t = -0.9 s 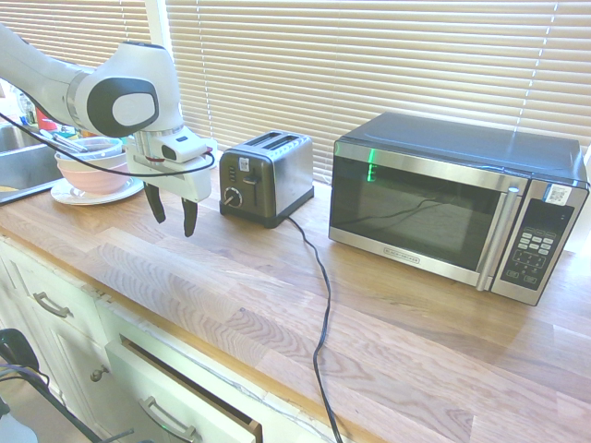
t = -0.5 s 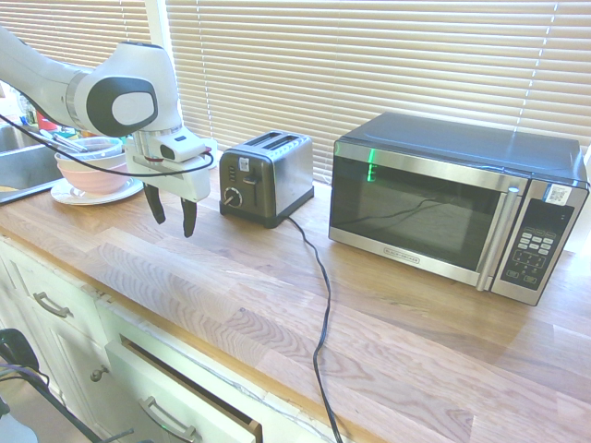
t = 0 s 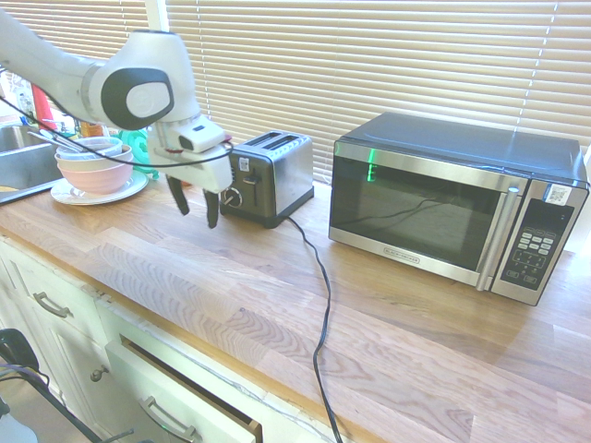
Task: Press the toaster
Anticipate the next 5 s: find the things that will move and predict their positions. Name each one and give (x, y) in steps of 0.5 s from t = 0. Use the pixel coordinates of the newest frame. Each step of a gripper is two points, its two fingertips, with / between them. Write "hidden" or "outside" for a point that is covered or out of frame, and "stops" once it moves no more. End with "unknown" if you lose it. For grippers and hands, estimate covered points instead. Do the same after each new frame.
black toaster lever: (249, 181) (249, 181) (249, 181) (249, 181) (249, 181) (249, 181) (249, 181) (249, 181) (249, 181) (250, 189) (250, 194)
gripper: (223, 218)/(196, 206) (277, 168)/(247, 162) (276, 167)/(246, 162) (278, 166)/(248, 162) (273, 163)/(247, 160) (261, 163)/(250, 162) (257, 168)/(256, 168) (252, 171)/(252, 171) (246, 169)/(246, 169) (251, 179)/(251, 179) (255, 185)/(255, 185)

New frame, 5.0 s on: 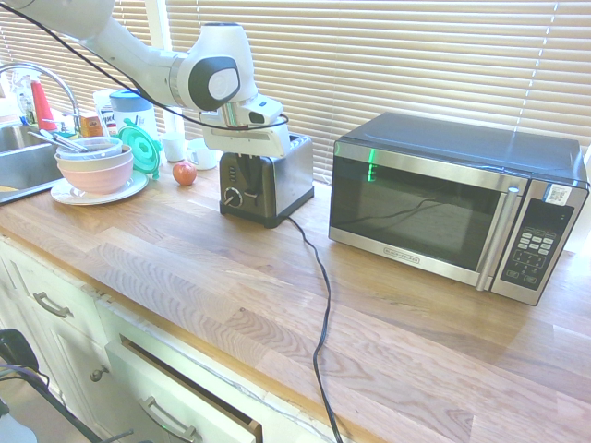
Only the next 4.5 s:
gripper: (255, 185)/(255, 185) (255, 192)/(255, 192) (255, 189)/(255, 189) (240, 177)/(240, 177) (223, 194)/(223, 194) (209, 207)/(209, 207) (208, 208)/(208, 208) (209, 207)/(206, 207) (217, 208)/(199, 207) (225, 208)/(192, 207)

